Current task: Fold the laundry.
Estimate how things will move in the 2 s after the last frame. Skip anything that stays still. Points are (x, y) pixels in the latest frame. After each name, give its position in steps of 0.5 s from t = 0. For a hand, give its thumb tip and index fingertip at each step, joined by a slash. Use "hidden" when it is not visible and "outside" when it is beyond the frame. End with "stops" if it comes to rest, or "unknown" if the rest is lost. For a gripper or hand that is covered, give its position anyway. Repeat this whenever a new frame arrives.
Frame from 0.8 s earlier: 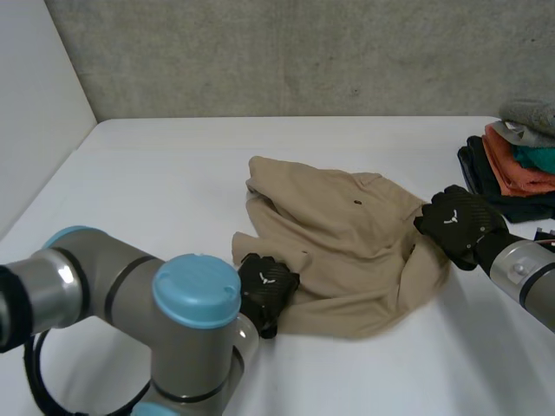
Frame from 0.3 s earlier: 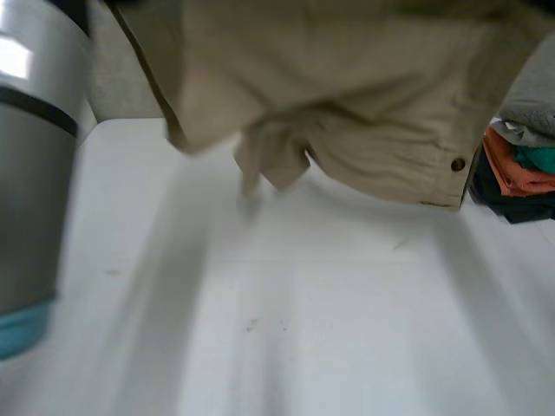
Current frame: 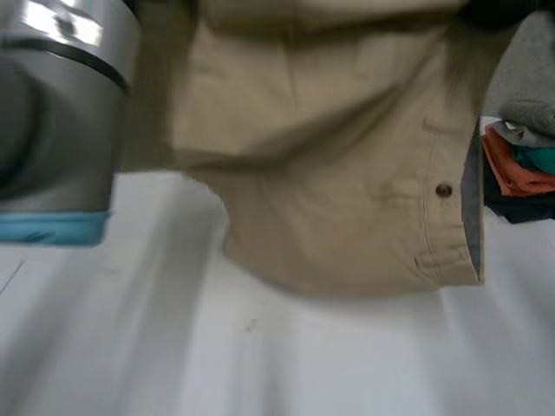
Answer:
khaki shorts: (317, 134) (319, 221) (319, 221) (315, 211) (315, 205)
left robot hand: outside (211, 76)/(221, 9) (222, 276)/(246, 217) (242, 267)/(258, 220) (245, 240)/(260, 199)
right robot hand: (475, 24)/(460, 12) (432, 109)/(433, 28) (431, 285)/(407, 250) (422, 286)/(389, 229) (409, 252)/(391, 227)

